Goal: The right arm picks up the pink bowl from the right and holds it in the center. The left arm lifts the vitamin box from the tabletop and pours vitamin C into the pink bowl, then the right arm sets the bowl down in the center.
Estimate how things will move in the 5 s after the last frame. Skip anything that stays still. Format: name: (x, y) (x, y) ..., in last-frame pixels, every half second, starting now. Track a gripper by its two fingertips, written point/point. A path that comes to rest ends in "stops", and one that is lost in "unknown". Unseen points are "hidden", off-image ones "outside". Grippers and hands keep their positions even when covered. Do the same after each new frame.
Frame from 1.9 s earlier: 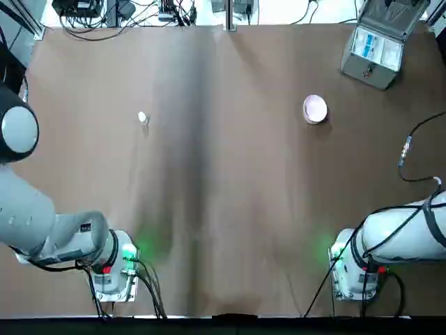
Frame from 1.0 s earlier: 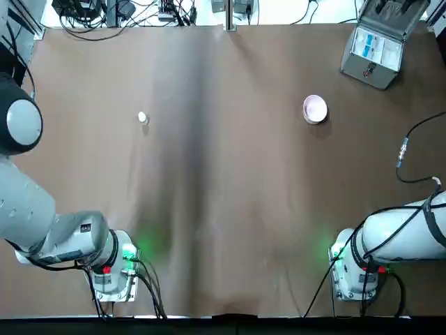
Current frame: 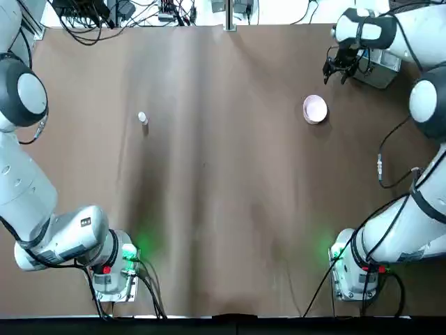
pink bowl: (315, 110) (315, 110) (315, 110) (314, 110) (314, 110) (311, 106) (305, 99) (293, 89) (278, 78) (263, 69) (249, 70)
small white vitamin bottle: (143, 118) (143, 118) (143, 118) (143, 118) (143, 118) (143, 118) (143, 118) (143, 118) (143, 118) (144, 115) (148, 100)
left gripper: (112, 27)/(109, 17) (113, 46)/(112, 36) (114, 66)/(116, 55) (118, 87)/(122, 72) (121, 107)/(127, 90) (126, 121)/(133, 102) (130, 128)/(138, 107) (136, 131)/(143, 111) (141, 131)/(147, 113) (146, 128)/(151, 112) (150, 110)/(155, 97)
right gripper: (325, 83)/(342, 83) (324, 93)/(335, 94) (323, 100)/(330, 101) (322, 103)/(328, 103) (322, 106)/(326, 105) (320, 105)/(323, 104) (315, 98)/(318, 98) (304, 90)/(306, 90) (288, 80)/(291, 80) (272, 73)/(275, 73) (258, 75)/(260, 75)

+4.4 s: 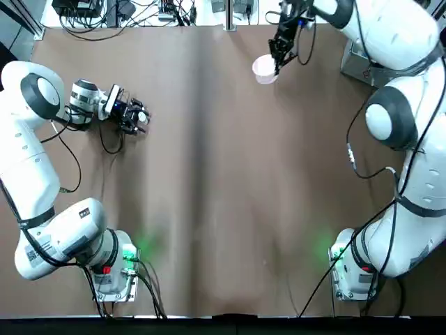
pink bowl: (266, 69) (252, 70) (238, 71) (226, 72) (223, 75) (221, 77) stops
small white vitamin bottle: (143, 118) (147, 103) (151, 88) (156, 72) (172, 60) (188, 50) (202, 47) (205, 50) (207, 53) (212, 55) (215, 55)
left gripper: (145, 131)/(151, 114) (149, 114)/(154, 100) (153, 96)/(158, 85) (158, 79)/(163, 70) (174, 67)/(178, 58) (189, 57)/(193, 48) (203, 54)/(208, 45) (205, 57)/(210, 48) (207, 60)/(213, 52) (210, 62)/(217, 53) (214, 62)/(220, 54)
right gripper: (275, 73)/(278, 73) (261, 74)/(263, 74) (246, 76)/(249, 76) (232, 78)/(235, 78) (229, 81)/(232, 81) (227, 84)/(230, 84) stops

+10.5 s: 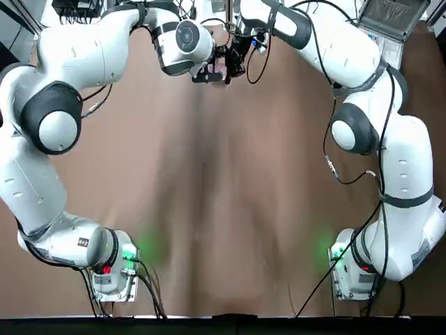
small white vitamin bottle: hidden hidden hidden hidden hidden hidden hidden hidden hidden (208, 32) (190, 20)
left gripper: (220, 62)/(225, 54) (219, 63)/(224, 56) (217, 62)/(223, 54) (216, 61)/(221, 53) (215, 59)/(220, 51) (211, 57)/(216, 49) (208, 55)/(212, 47) (207, 53)/(211, 44) (208, 48)/(211, 39) (210, 44)/(211, 34) (192, 30)/(193, 20)

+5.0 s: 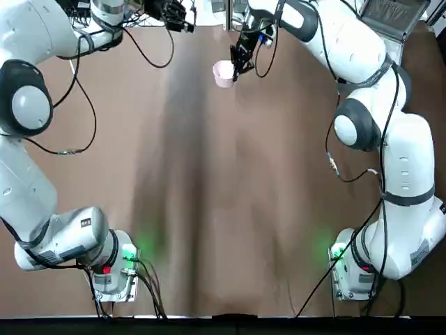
pink bowl: (224, 74) (246, 62) (248, 61) (249, 61) (241, 77) (232, 97) (229, 100) (227, 101) stops
small white vitamin bottle: (190, 20) (162, 32) (154, 53) (146, 75) (145, 86) (145, 94) stops
left gripper: (192, 30)/(193, 20) (164, 40)/(167, 31) (156, 61)/(159, 52) (150, 82)/(152, 73) (148, 93)/(151, 84) (148, 101)/(151, 92) (145, 99)/(148, 86) (142, 95)/(145, 79) (140, 87)/(144, 68) (143, 65)/(148, 48) (145, 50)/(149, 34)
right gripper: (233, 80)/(236, 80) (256, 68)/(259, 67) (258, 68)/(261, 67) (258, 68)/(261, 67) (251, 83)/(254, 82) (241, 102)/(244, 100) (238, 102)/(243, 102) (236, 101)/(242, 103) (247, 89)/(256, 93) (298, 48)/(310, 53) (335, 21)/(352, 25)

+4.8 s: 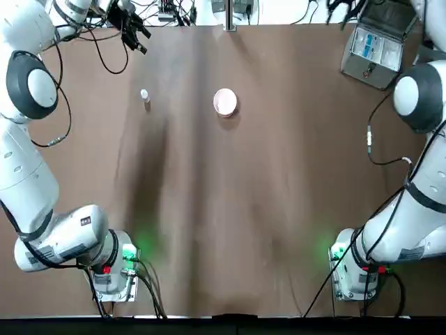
left gripper: (145, 52)/(150, 36) (145, 48)/(148, 31) (145, 43)/(146, 27) (145, 38)/(144, 22) (142, 32)/(143, 20) (140, 27)/(142, 17) (122, 17)/(140, 20) (111, 8)/(131, 11) (108, 5)/(128, 8) (105, 5)/(126, 7) outside
right gripper: (328, 24)/(342, 29) (346, 17)/(366, 20) (365, 10)/(389, 11) (383, 3)/(411, 3) outside outside outside outside outside outside outside

